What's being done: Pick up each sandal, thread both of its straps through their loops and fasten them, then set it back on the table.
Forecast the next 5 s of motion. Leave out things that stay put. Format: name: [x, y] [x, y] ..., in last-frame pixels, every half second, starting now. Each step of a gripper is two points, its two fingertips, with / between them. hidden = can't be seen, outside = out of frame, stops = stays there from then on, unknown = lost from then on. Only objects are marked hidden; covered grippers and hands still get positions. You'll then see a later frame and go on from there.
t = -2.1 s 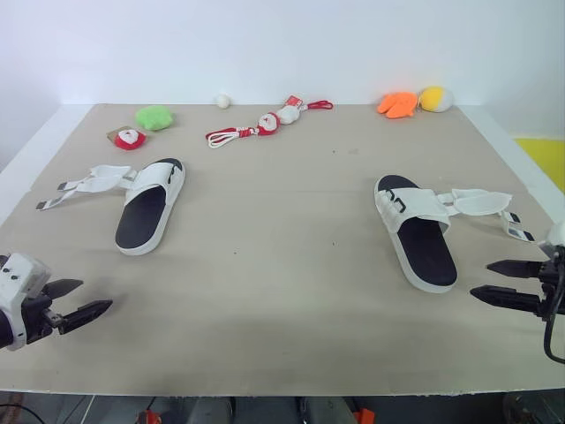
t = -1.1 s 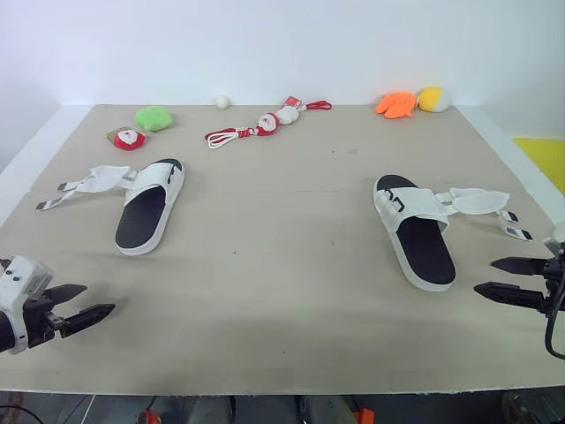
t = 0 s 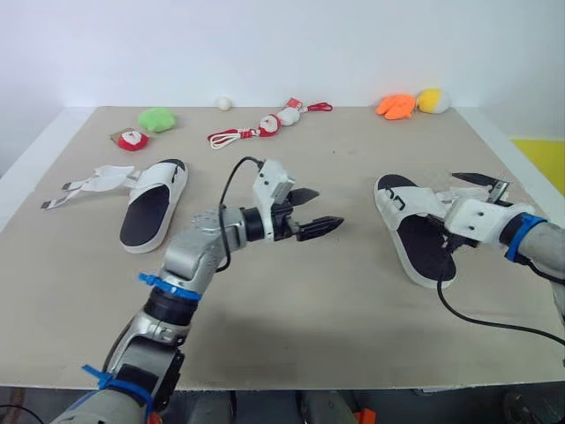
white and black strap sandal: [424, 224] [424, 224] [396, 234] [344, 253] [299, 271] [296, 286] stops
left gripper: [320, 193]/[344, 219] [337, 193]/[362, 222] [313, 198]/[335, 229] [268, 209]/[284, 245] [229, 221]/[239, 260] [221, 234]/[233, 272] [216, 230]/[228, 261] [224, 217]/[242, 228] [230, 220]/[247, 231] [227, 249]/[236, 260] [235, 288]/[236, 293]
right gripper: [451, 174]/[426, 216] [431, 188]/[421, 216] [394, 207]/[393, 222] [339, 235]/[341, 245] [291, 262]/[295, 266] [285, 281]/[290, 282] [307, 253]/[318, 283] [332, 213]/[335, 258] [331, 226]/[331, 273] [326, 236]/[328, 263] [314, 216]/[321, 224]

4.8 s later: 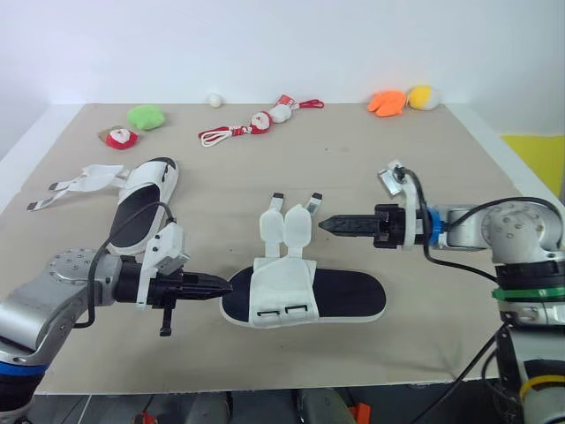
left gripper: [230, 284]/[233, 289] [245, 295]/[242, 300] [246, 297]/[243, 302] [247, 297]/[243, 302] [247, 298]/[244, 303] [246, 297]/[243, 302] [246, 298]/[243, 303] [247, 299]/[244, 305] [247, 304]/[243, 310] stops
right gripper: [318, 224]/[322, 228] [307, 200]/[320, 217] [300, 200]/[314, 221] [299, 197]/[304, 206] [284, 198]/[287, 202] [272, 272]/[283, 284] [283, 314]/[316, 351] [318, 326]/[336, 382] [308, 323]/[306, 372] [293, 324]/[288, 345] [285, 300]/[285, 305]

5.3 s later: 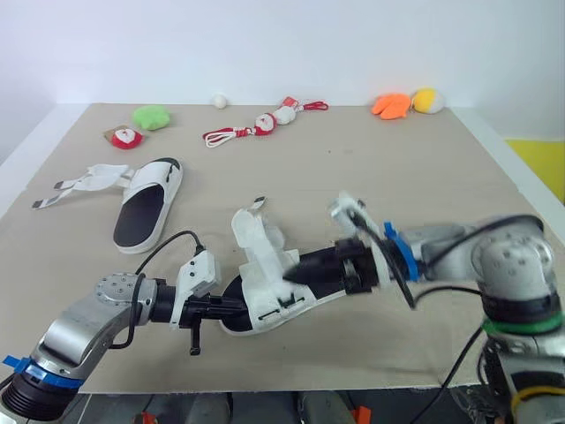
white and black strap sandal: [289, 280] [289, 280] [290, 281] [292, 282] [293, 285] [295, 285] [296, 285] [297, 285] [298, 285] stops
right gripper: [283, 275]/[283, 278] [284, 261]/[285, 265] [289, 271]/[290, 274] [294, 280]/[294, 283] [300, 295]/[300, 299] [316, 300]/[317, 321] [318, 304]/[320, 331] [306, 311]/[308, 327] [295, 318]/[297, 323] [317, 332]/[319, 357] [338, 346]/[342, 390]

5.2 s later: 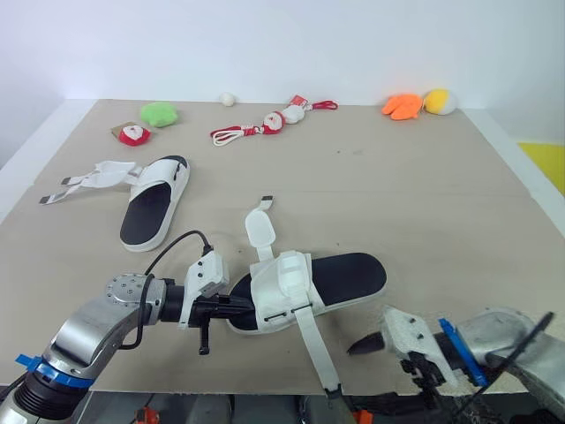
right gripper: [347, 352]/[351, 404] [330, 349]/[335, 377] [313, 346]/[320, 351] [316, 357]/[319, 360] [293, 299]/[296, 305] [283, 266]/[285, 271] [279, 245]/[280, 248] [281, 243]/[282, 247] [279, 246]/[279, 248] [275, 246]/[276, 249] [283, 234]/[279, 250]

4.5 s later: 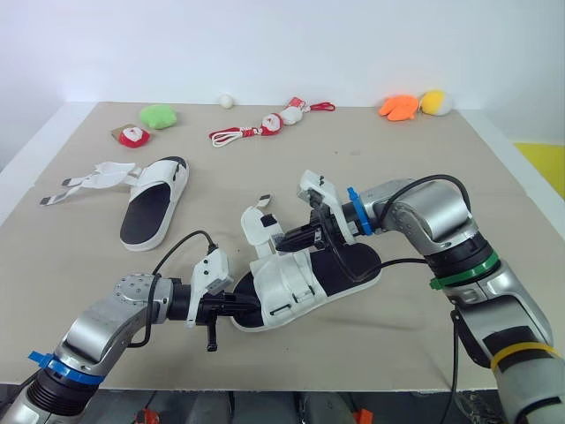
left gripper: [261, 305]/[258, 310] [262, 305]/[258, 310] [262, 306]/[259, 311] [260, 304]/[256, 310] [257, 303]/[254, 308] [256, 301]/[252, 306] [255, 299]/[251, 304] stops
right gripper: [275, 246]/[276, 249] [283, 234]/[279, 250] [290, 222]/[282, 252] [280, 212]/[282, 234] [269, 201]/[282, 216] [258, 198]/[274, 207] [245, 204]/[256, 211] [233, 210]/[237, 215] [234, 231]/[235, 237] [253, 272]/[256, 279] [286, 279]/[291, 304]

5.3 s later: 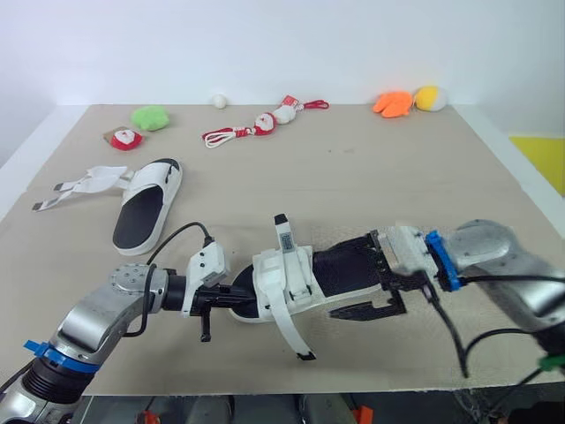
right gripper: [320, 258]/[329, 314] [305, 314]/[298, 345] [290, 327]/[290, 330] [283, 309]/[282, 312] [275, 291]/[274, 294] [267, 273]/[267, 276] [267, 274]/[267, 277] [266, 272]/[266, 276] [266, 273]/[266, 276] [267, 273]/[267, 276] [274, 271]/[274, 275]

